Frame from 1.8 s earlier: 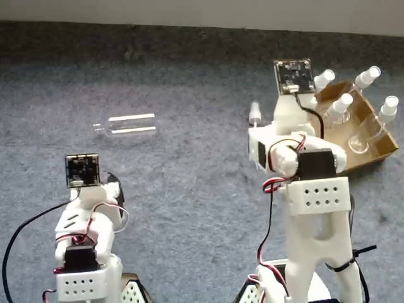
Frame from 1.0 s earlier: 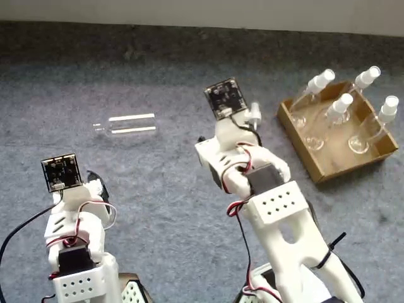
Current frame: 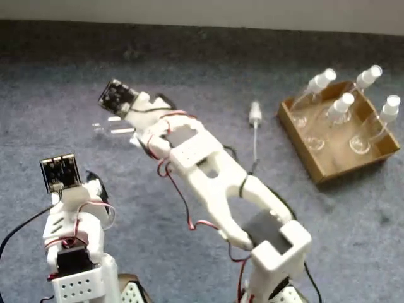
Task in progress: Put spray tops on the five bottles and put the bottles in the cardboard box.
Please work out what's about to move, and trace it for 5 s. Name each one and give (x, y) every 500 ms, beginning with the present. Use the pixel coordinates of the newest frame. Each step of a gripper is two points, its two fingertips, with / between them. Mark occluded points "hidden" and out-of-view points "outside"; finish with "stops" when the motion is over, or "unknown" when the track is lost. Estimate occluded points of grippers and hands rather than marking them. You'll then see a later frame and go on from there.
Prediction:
clear plastic bottle: (126, 124) hidden hidden (153, 124) (160, 105) (162, 74) (165, 43) (196, 35) (234, 34) (282, 51) (256, 104)
right gripper: (134, 131)/(158, 97) (132, 137)/(149, 106) (133, 142)/(145, 114) (146, 139)/(160, 114) (150, 118)/(169, 96) (151, 90)/(176, 69) (152, 62)/(183, 43) (177, 47)/(215, 28) (207, 35)/(252, 16) (246, 52)/(313, 33) (232, 122)/(275, 106)

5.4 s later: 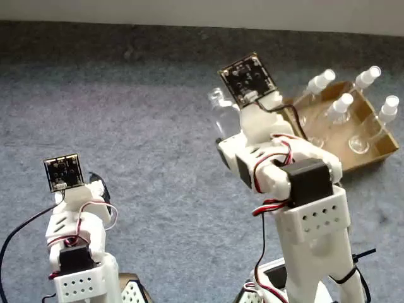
clear plastic bottle: (229, 121) (232, 174) (235, 201) hidden (246, 210) (246, 215) (247, 215) (247, 215) (246, 214) (246, 213) (250, 205)
left gripper: (83, 175)/(90, 172) (83, 175)/(90, 172) (84, 175)/(92, 172) (92, 172)/(100, 170) stops
right gripper: (218, 140)/(247, 128) (217, 186)/(244, 175) (222, 213)/(250, 202) (229, 218)/(259, 207) (230, 211)/(265, 200) (228, 203)/(263, 193) (227, 213)/(260, 202) (229, 218)/(260, 207) (230, 216)/(258, 206) (231, 216)/(257, 206) (233, 202)/(261, 195)

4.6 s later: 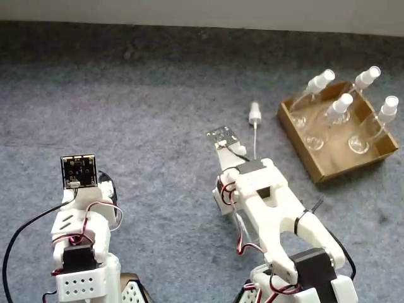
clear plastic bottle: (246, 213) (251, 203) (266, 180) (268, 186) (280, 179) (271, 179) (270, 177) (268, 185) (267, 185) (269, 184) (278, 178)
left gripper: (92, 172)/(100, 170) (93, 172)/(100, 170) (93, 172)/(100, 170) (100, 171)/(108, 170) (119, 175)/(126, 175) (125, 177)/(133, 179) (133, 193)/(140, 195) (132, 199)/(138, 201) (133, 195)/(140, 197) stops
right gripper: (231, 216)/(257, 206) (234, 198)/(263, 191) (243, 158)/(275, 155) (248, 164)/(280, 162) (263, 162)/(294, 162) (254, 162)/(285, 162) (253, 160)/(285, 163) (250, 169)/(282, 172) (250, 169)/(282, 172) (252, 168)/(284, 172) (261, 163)/(293, 168)

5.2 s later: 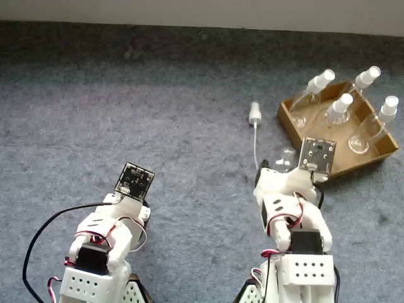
clear plastic bottle: (282, 176) (296, 174) (293, 182) (291, 176) (286, 164) (288, 154) stops
right gripper: (265, 160)/(297, 166) (277, 155)/(313, 160) (274, 168)/(310, 168) (273, 162)/(309, 160) (268, 150)/(301, 148) (272, 135)/(305, 136) (273, 132)/(307, 134) stops

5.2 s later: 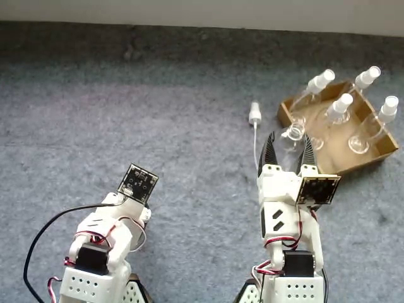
left gripper: (134, 195)/(141, 198) (134, 195)/(141, 198) (134, 195)/(141, 198) (134, 195)/(141, 198) (134, 195)/(141, 198) (131, 187)/(138, 190) (127, 180)/(134, 183) (135, 164)/(143, 167) (162, 137)/(169, 141) (187, 117)/(194, 120) (206, 108)/(213, 111)

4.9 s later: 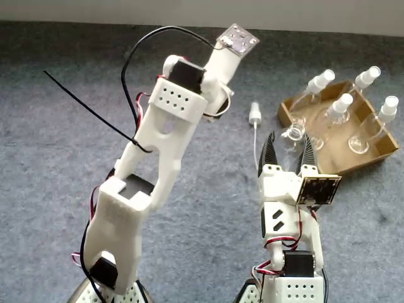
clear plastic bottle: (289, 152) (287, 157) (286, 161) (291, 171) (305, 190) (313, 196) (317, 194) (320, 192) (322, 189) stops
left gripper: (205, 107)/(212, 111) (210, 108)/(217, 112) (214, 109)/(221, 113) (217, 109)/(225, 113) (218, 107)/(227, 112) (223, 108)/(234, 113) (233, 111)/(245, 117) (242, 114)/(256, 121) (244, 117)/(260, 125) (246, 120)/(264, 130) (247, 123)/(260, 130)
right gripper: (273, 132)/(307, 134) (271, 138)/(304, 140) (269, 145)/(302, 147) (275, 155)/(307, 159) (293, 172)/(322, 180) (302, 178)/(330, 189) (306, 178)/(333, 188) (309, 177)/(337, 188) (311, 175)/(339, 186) stops

